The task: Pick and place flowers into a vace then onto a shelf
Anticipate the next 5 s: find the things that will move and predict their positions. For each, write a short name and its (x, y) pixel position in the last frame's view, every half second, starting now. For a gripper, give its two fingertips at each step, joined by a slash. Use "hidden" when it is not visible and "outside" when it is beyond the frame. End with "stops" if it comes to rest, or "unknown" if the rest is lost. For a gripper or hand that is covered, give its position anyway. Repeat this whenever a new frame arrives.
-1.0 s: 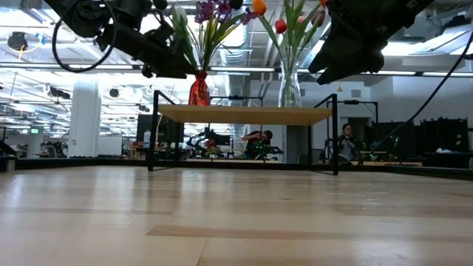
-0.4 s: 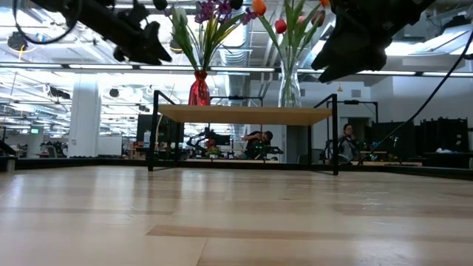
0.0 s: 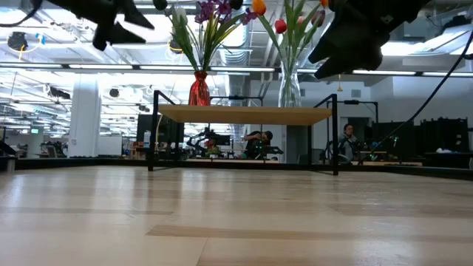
robot's left gripper: (147, 41)/(155, 30) outside outside outside outside outside (107, 23)/outside (94, 88)/(63, 70) stops
robot's right gripper: (308, 61)/(314, 76) outside/(297, 20) outside outside outside/(394, 32) (415, 45)/(393, 71) stops

